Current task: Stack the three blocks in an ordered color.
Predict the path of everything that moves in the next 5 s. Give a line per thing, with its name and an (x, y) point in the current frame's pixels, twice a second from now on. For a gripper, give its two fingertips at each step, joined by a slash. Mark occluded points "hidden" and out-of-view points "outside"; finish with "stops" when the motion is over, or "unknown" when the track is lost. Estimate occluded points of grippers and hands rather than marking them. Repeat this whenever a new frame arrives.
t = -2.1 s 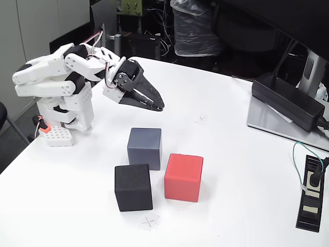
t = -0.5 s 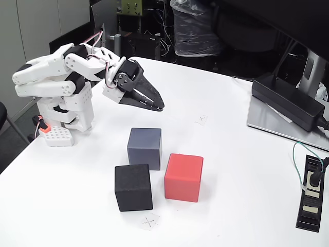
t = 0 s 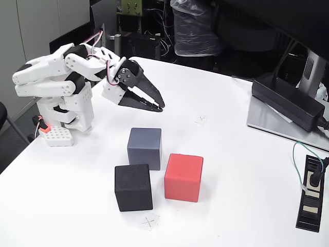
gripper: (164, 111)/(165, 110) (167, 106)/(176, 92) (161, 81)/(171, 52) (155, 71)/(175, 46) (150, 98)/(180, 89) (138, 125)/(168, 122) (131, 136)/(160, 133) (129, 136)/(166, 133) (128, 136)/(167, 133) (127, 140)/(166, 137) (127, 144)/(165, 141)

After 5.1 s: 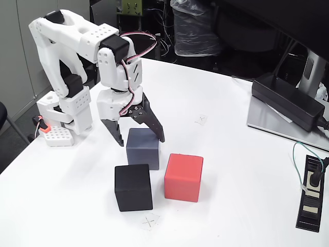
blue-gray block: (143, 149) (147, 139) (151, 129) (164, 130) (187, 146) (194, 158) (192, 158) stops
gripper: (125, 146)/(161, 145) (128, 147)/(157, 145) (135, 128)/(166, 123) (151, 132)/(183, 130) (169, 146)/(204, 146) (175, 157)/(211, 157) (174, 158)/(212, 159) (170, 153)/(224, 153) (140, 155)/(198, 157) (91, 178)/(144, 181) (97, 174)/(146, 170)

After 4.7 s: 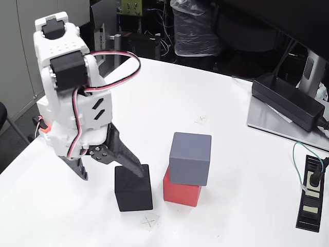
black block: (133, 187) (133, 187) (133, 187) (126, 188) (122, 182) (123, 153) (157, 113) (186, 96) (191, 120) (187, 124) (188, 126)
gripper: (88, 178)/(140, 178) (102, 179)/(151, 175) (107, 188)/(156, 186) (109, 189)/(141, 188) (108, 184)/(141, 183) (97, 153)/(133, 149) (129, 111)/(169, 96) (168, 106)/(205, 94) (171, 120)/(209, 111) (167, 125)/(204, 118) (167, 125)/(206, 118)

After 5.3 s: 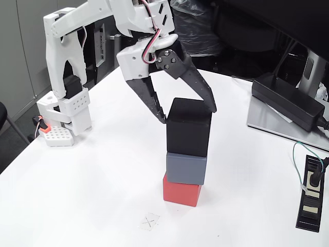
gripper: (167, 124)/(211, 116) (159, 130)/(204, 123) (153, 95)/(178, 85) (154, 85)/(155, 85) (153, 82)/(154, 81) (153, 105)/(154, 104) (151, 117)/(152, 117) (161, 118)/(161, 117) stops

